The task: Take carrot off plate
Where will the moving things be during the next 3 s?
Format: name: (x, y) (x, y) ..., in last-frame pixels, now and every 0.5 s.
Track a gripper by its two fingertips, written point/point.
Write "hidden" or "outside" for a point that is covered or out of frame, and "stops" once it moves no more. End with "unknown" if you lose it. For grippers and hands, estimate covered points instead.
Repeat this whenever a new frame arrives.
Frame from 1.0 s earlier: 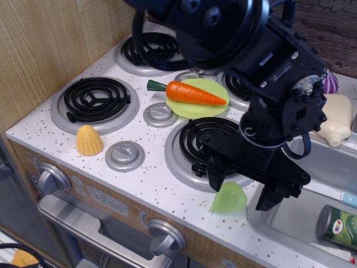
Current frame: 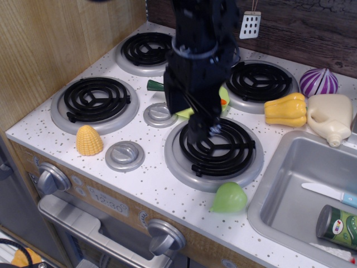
orange toy carrot: (188, 93) (188, 93) (188, 93) (184, 98) (185, 100) (189, 105) (207, 127)
black robot gripper: (174, 113)/(195, 143) (181, 78)/(180, 102) (190, 78)/(181, 98) (189, 84)/(180, 105) (188, 90)/(180, 108) (191, 100)/(185, 115) (208, 124)/(206, 138)

